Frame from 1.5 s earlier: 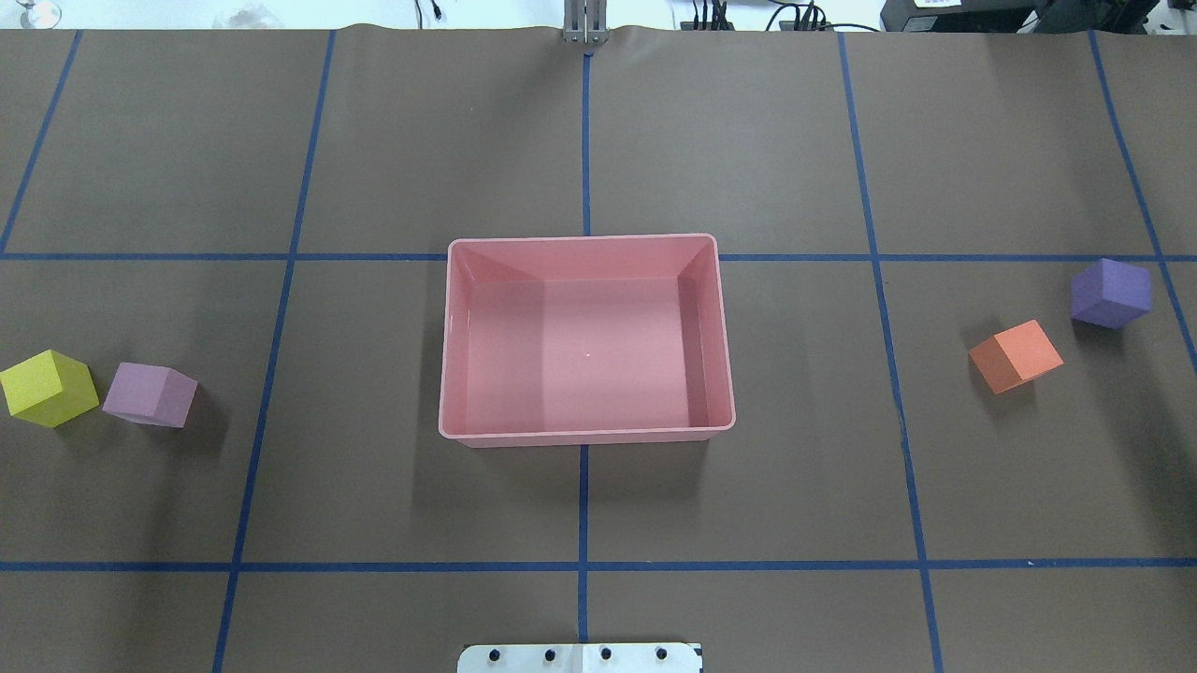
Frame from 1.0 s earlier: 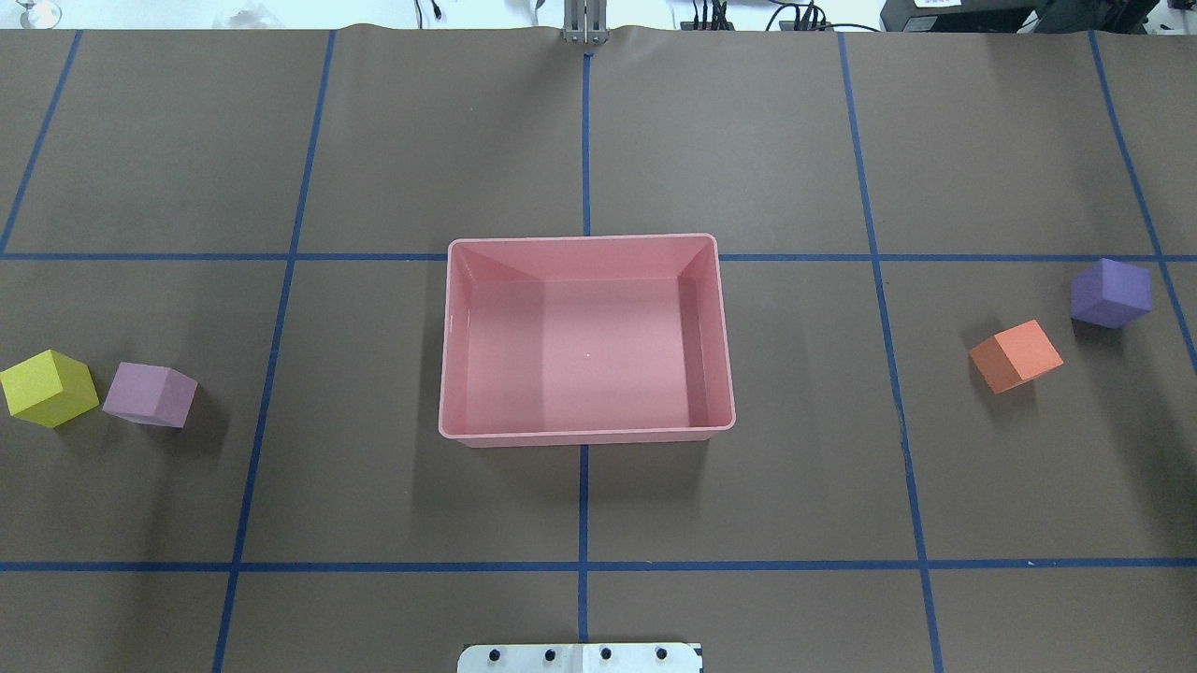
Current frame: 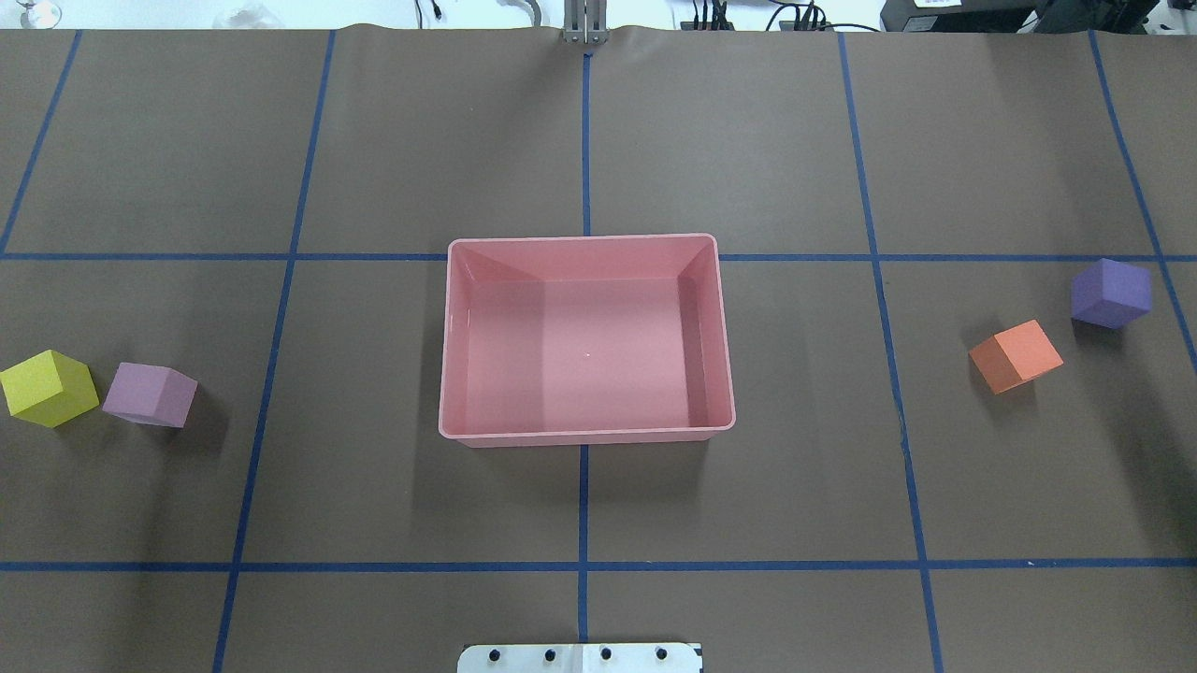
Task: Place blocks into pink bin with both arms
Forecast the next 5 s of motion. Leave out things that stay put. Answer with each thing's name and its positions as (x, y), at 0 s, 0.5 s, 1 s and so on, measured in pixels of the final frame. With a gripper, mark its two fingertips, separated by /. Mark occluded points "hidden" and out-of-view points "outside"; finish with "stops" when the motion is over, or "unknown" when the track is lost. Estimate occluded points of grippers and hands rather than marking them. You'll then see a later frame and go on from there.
purple block: (1111, 293) (1111, 293) (1111, 293) (1111, 293) (1111, 293) (1106, 293) (1035, 271) (949, 245) (843, 255) (703, 325) (627, 365)
robot's right gripper: outside (1187, 280)/outside (1138, 262)/outside (1100, 273)/(1167, 283) (1090, 278)/(1157, 290) (1082, 286)/(1144, 297) (1083, 275)/(1125, 282) (1014, 198)/(1060, 211) (776, 241)/(821, 266) (623, 320)/(667, 345) (612, 346)/(656, 369)

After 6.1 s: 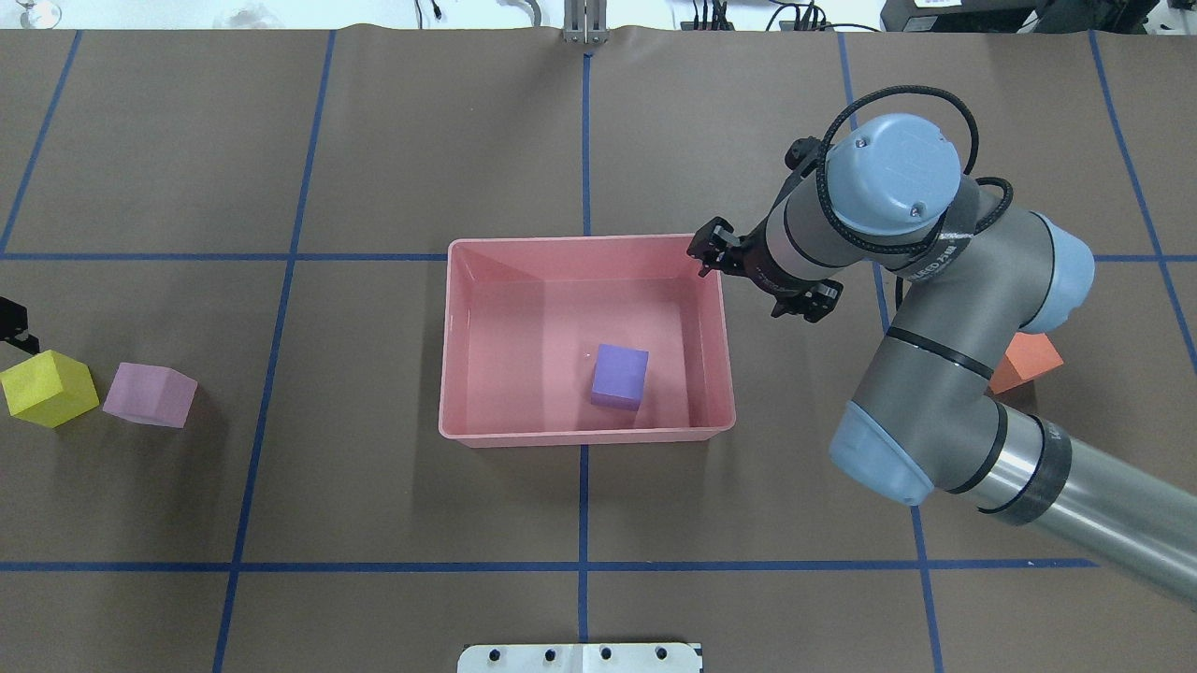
yellow block: (49, 387) (49, 387) (50, 387) (54, 387) (154, 353) (337, 327) (487, 316) (531, 337) (542, 353) (539, 366) (539, 366)
light pink block: (150, 394) (150, 394) (150, 394) (150, 394) (154, 391) (163, 384) stops
robot's left gripper: outside/(33, 348) outside/(55, 359) (4, 403)/(76, 376) (29, 396)/(77, 379) (84, 306)/(129, 287) (308, 279)/(354, 254) (475, 326)/(520, 309) (514, 340)/(557, 326) (511, 338)/(582, 315) (504, 320)/(578, 294) (503, 313)/(578, 286)
robot's right gripper: (703, 272)/(770, 308) (728, 253)/(795, 290) (753, 225)/(820, 263) (792, 205)/(861, 243) (905, 208)/(979, 237) (1015, 234)/(1095, 249) (1054, 265)/(1131, 270) (1045, 279)/(1120, 284) (1000, 306)/(1070, 302) (990, 341)/(1052, 322) (995, 352)/(1056, 332)

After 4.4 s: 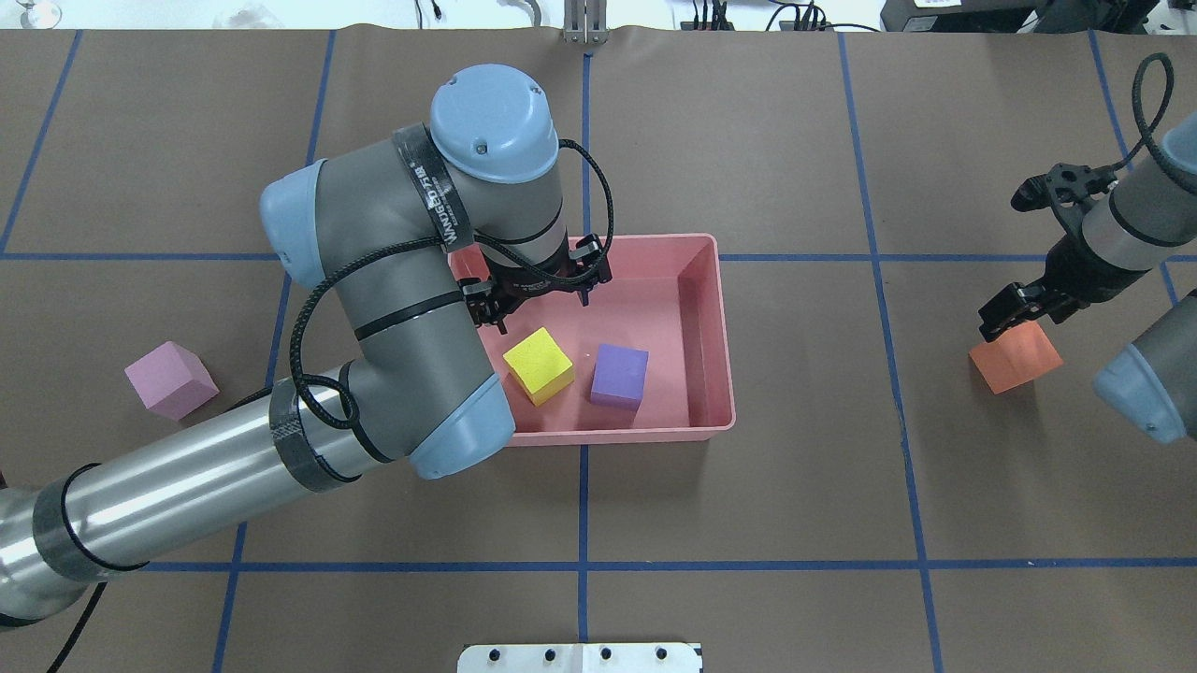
orange block: (1016, 355) (1016, 355) (1010, 351) (956, 312) (902, 272) (760, 276) (636, 295) (618, 294) (593, 295) stops
robot's left gripper: (506, 325)/(580, 300) (503, 314)/(578, 287) (501, 311)/(576, 284) (476, 300)/(554, 271) (323, 306)/(406, 286) (165, 304)/(252, 297) (62, 300)/(151, 304) (46, 316)/(135, 316) (89, 335)/(168, 311) (128, 369)/(200, 339) (127, 383)/(199, 352)
robot's right gripper: (987, 334)/(1051, 318) (996, 349)/(1057, 328) (987, 364)/(1045, 345) (988, 369)/(1028, 356) (929, 288)/(971, 283) (719, 262)/(767, 270) (615, 289)/(662, 298) (599, 288)/(646, 299) (621, 262)/(693, 282) (702, 244)/(774, 267) (712, 243)/(783, 266)

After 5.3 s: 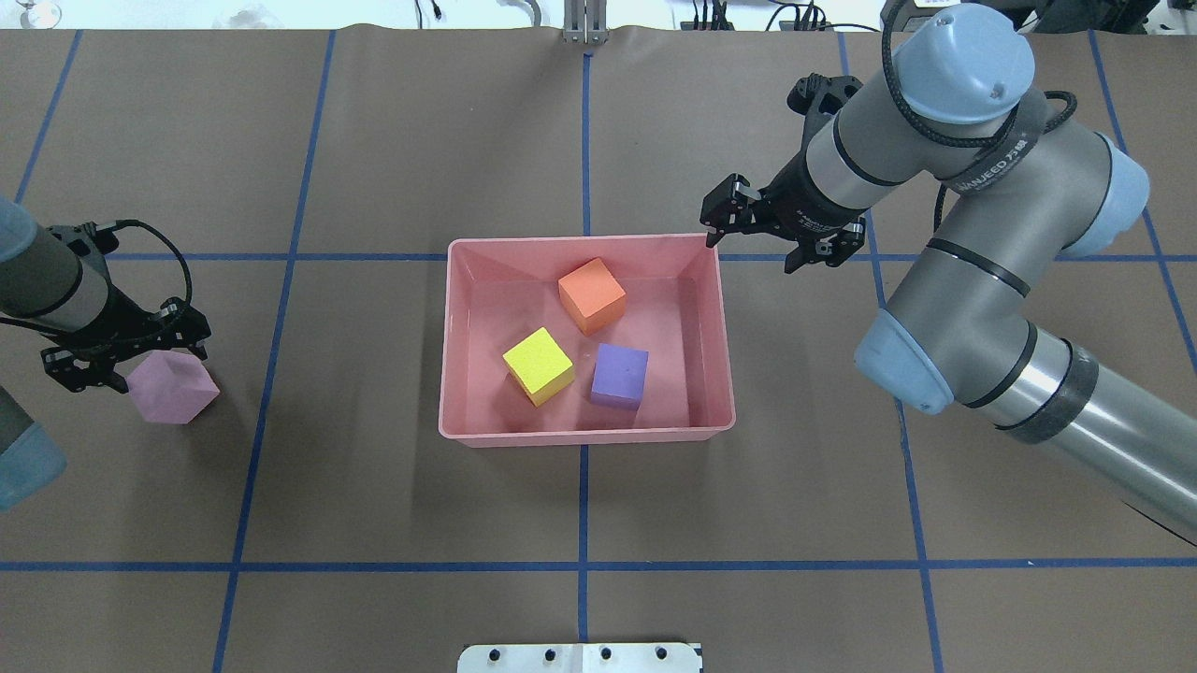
light pink block: (172, 385) (182, 385) (176, 391) (204, 380) (307, 342) (487, 265) (552, 271) (550, 287) (532, 301) (524, 307) (524, 307)
robot's left gripper: (128, 385)/(201, 354) (119, 390)/(194, 360) (134, 395)/(208, 366) (153, 392)/(213, 369) (275, 350)/(316, 328) (475, 264)/(515, 236) (537, 275)/(573, 251) (531, 282)/(577, 254) (391, 264)/(458, 231) (115, 272)/(189, 258) outside
robot's right gripper: (712, 242)/(783, 265) (713, 237)/(784, 261) (716, 238)/(788, 261) (736, 228)/(809, 253) (853, 245)/(926, 264) (915, 265)/(989, 275) (915, 266)/(989, 276) (915, 266)/(989, 276) (947, 243)/(1022, 253) (1085, 229)/(1163, 232) outside

